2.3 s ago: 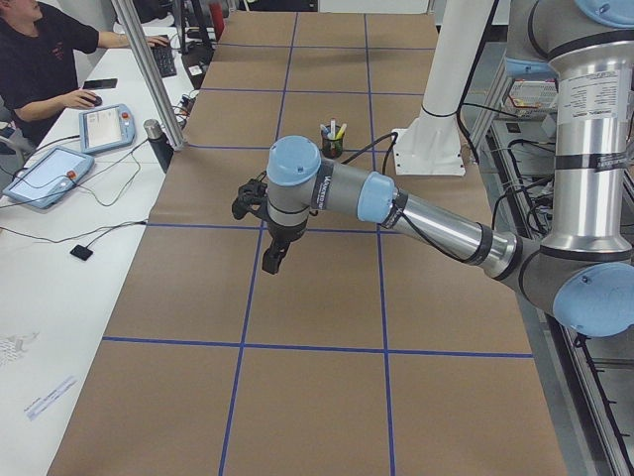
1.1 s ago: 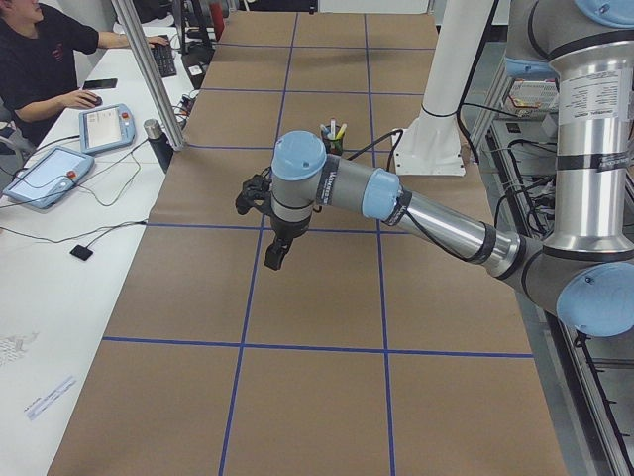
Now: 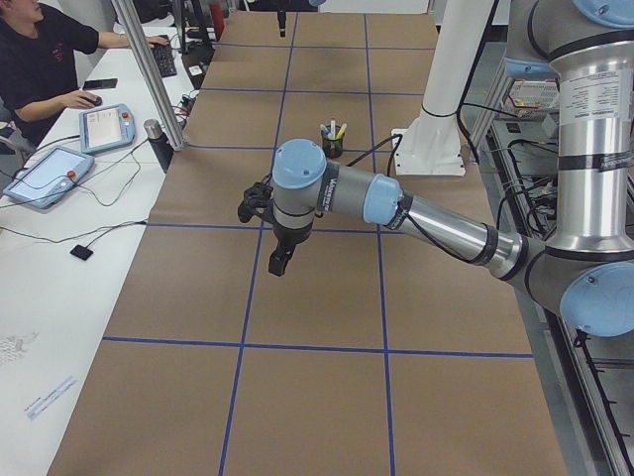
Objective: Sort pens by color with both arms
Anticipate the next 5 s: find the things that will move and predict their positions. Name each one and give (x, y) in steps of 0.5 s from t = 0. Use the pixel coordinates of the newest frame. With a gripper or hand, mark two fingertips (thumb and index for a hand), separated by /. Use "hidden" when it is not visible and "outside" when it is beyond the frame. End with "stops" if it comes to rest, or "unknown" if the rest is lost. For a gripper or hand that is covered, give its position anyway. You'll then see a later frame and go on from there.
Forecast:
robot's right gripper: (284, 38)/(283, 29) (283, 59)/(286, 51) (287, 74)/(290, 65) (294, 91)/(294, 80) (296, 107)/(294, 95) (302, 119)/(299, 105) (312, 126)/(308, 112) (316, 129)/(312, 116) (323, 132)/(319, 121) (324, 132)/(322, 123) (324, 131)/(323, 127)

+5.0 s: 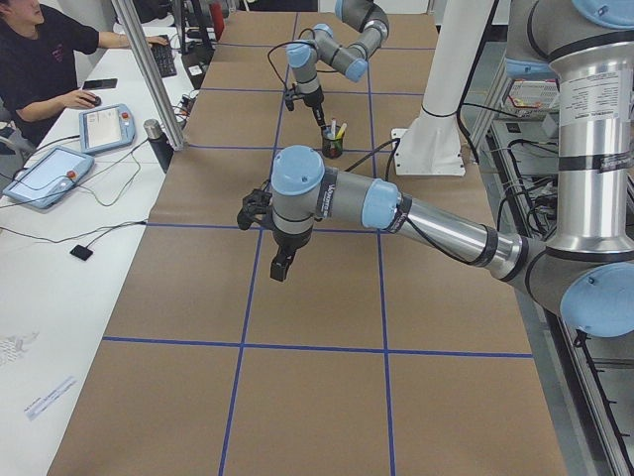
blue marker: (330, 140) (330, 136) (331, 132) (329, 127) (318, 116) (308, 109) (299, 108) (295, 112) (293, 118) (293, 125) (290, 124)
hand on the left: (90, 94)/(100, 99) (90, 94)/(100, 99) (90, 94)/(100, 99) (84, 88)/(93, 92) (45, 45)/(45, 42) (23, 20)/(17, 14) stops
robot's right gripper: (324, 131)/(323, 127) (324, 130)/(324, 128) (326, 128)/(325, 125) (320, 115)/(319, 113) (307, 104)/(307, 102) (302, 97)/(301, 95) (291, 97)/(291, 95) (281, 107)/(281, 105) (285, 112)/(285, 110) (289, 114)/(288, 112) (288, 115)/(286, 105)

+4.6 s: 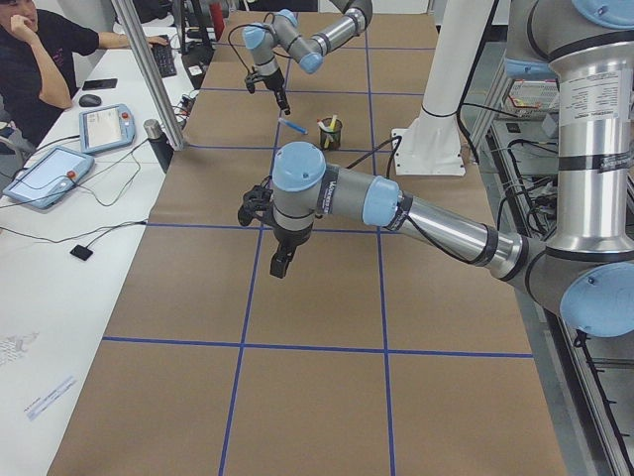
hand on the left: (24, 23)/(16, 18) (24, 23)/(16, 18) (37, 36)/(33, 33) (61, 60)/(62, 60) (84, 84)/(92, 87) (91, 93)/(100, 97) stops
hand on the right: (156, 45)/(167, 44) (156, 45)/(167, 44) (156, 45)/(167, 44) (156, 45)/(167, 44) (156, 45)/(167, 44) (155, 45)/(166, 44) (152, 48)/(164, 47) (145, 59)/(158, 57) (129, 67)/(138, 69) (128, 64)/(137, 66) (127, 61)/(137, 62)
robot's left gripper: (281, 273)/(297, 242) (280, 270)/(295, 239) (269, 241)/(281, 211) (273, 179)/(280, 153) (286, 144)/(288, 121) (294, 129)/(292, 108) (299, 127)/(297, 108) (306, 125)/(303, 108) (311, 123)/(307, 108) (313, 126)/(310, 113) (316, 127)/(314, 115)
robot's right gripper: (289, 115)/(288, 111) (287, 113)/(285, 102) (286, 90)/(283, 80) (280, 62)/(280, 53) (280, 55)/(281, 45) (282, 56)/(283, 46) stops

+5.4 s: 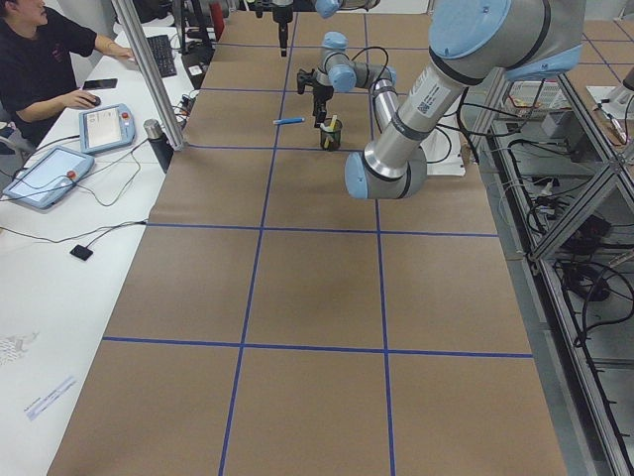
black smartphone: (100, 84) (100, 84) (100, 84) (100, 84) (100, 84) (100, 84) (100, 84) (100, 84) (102, 81) (106, 74) (110, 67)
hand on the left: (90, 94)/(100, 98) (90, 94)/(100, 98) (90, 94)/(100, 98) (90, 94)/(100, 98) (90, 94)/(100, 98) (90, 94)/(100, 98) (90, 94)/(100, 98) (90, 94)/(100, 98) (91, 89)/(100, 93) (94, 80)/(101, 84) (96, 71)/(102, 74)
hand on the right: (126, 59)/(137, 59) (146, 53)/(158, 53) (154, 51)/(167, 50) (154, 51)/(167, 50) (154, 52)/(166, 51) (154, 52)/(166, 51) (154, 52)/(166, 51) (154, 52)/(166, 51) (145, 54)/(158, 54) (130, 58)/(142, 60) (115, 61)/(127, 66)

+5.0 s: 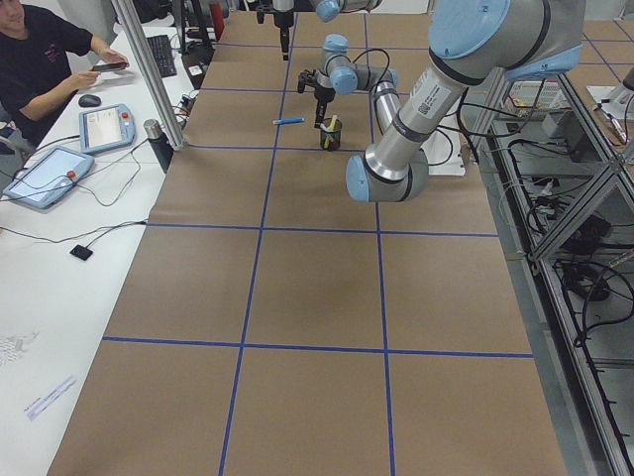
white marker with red cap: (327, 134) (327, 134) (327, 134) (330, 130) (322, 116) (314, 101) (301, 99) (288, 106) (290, 111) (292, 116) (292, 120)
hand on the left: (96, 71)/(102, 74) (101, 66)/(109, 71) (105, 60)/(116, 67) (107, 67)/(119, 74) (107, 67)/(118, 73) stops
robot's left gripper: (317, 129)/(318, 123) (316, 130)/(317, 125) (316, 128)/(316, 126) (317, 122)/(318, 120) (318, 110)/(319, 108) (304, 90)/(305, 87) (286, 88)/(287, 85) (275, 100)/(276, 97) (276, 110)/(277, 107) (282, 111)/(282, 109) (282, 113)/(282, 110)

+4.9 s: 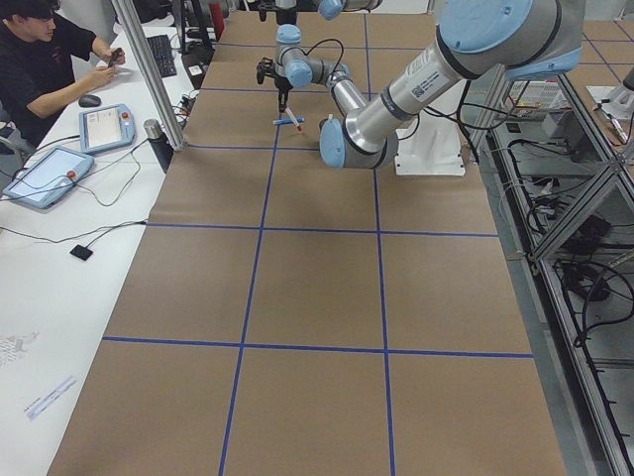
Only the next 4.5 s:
white marker with red cap: (293, 119) (287, 123) (281, 127) (276, 131) stops
robot's left gripper: (282, 113)/(282, 110) (282, 113)/(282, 107) (289, 114)/(290, 107) (303, 123)/(305, 115) (308, 129)/(311, 121) (312, 136)/(316, 129) (307, 143)/(311, 136) stops
robot's right gripper: (288, 60)/(288, 50) (288, 60)/(288, 50) (289, 63)/(288, 53) (286, 68)/(286, 58) (285, 71)/(286, 61) (286, 78)/(289, 68) (280, 93)/(291, 84) (289, 108)/(300, 98) (304, 116)/(311, 104) (306, 117)/(320, 107)

